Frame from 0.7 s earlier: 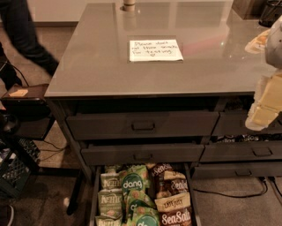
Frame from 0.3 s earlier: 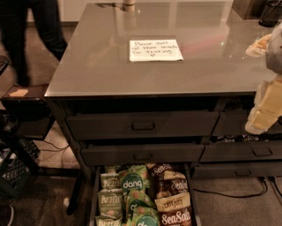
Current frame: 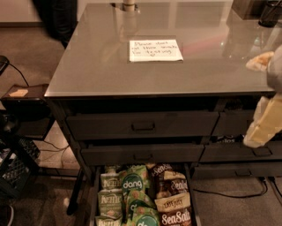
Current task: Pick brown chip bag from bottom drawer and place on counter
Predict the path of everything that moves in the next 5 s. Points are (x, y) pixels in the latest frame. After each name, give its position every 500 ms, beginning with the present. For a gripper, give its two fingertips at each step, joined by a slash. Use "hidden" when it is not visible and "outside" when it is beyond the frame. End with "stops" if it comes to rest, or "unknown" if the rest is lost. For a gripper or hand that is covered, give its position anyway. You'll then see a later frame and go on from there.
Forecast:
robot gripper: (247, 65)/(247, 143) (237, 90)/(235, 163) (230, 107)/(227, 175) (223, 123)/(222, 189) (213, 146)/(216, 212) (202, 165)/(208, 224) (194, 178)/(200, 224) (191, 182)/(197, 224) (188, 182)/(192, 224) (185, 181)/(188, 224) (183, 182)/(185, 224)

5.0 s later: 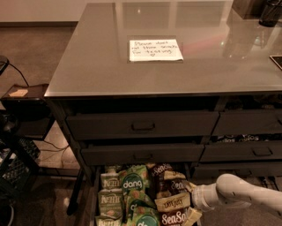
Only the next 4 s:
brown sea salt chip bag: (175, 215) (175, 215) (175, 215) (175, 215) (174, 217) (174, 220) (175, 224) (176, 218) (176, 212)
robot gripper: (183, 182)/(185, 224) (182, 185)/(184, 224) (181, 188)/(183, 224) (179, 190)/(182, 224) (177, 196)/(179, 224) (175, 203)/(176, 223) (176, 213)/(177, 220) (177, 207)/(178, 213) (179, 200)/(180, 206)

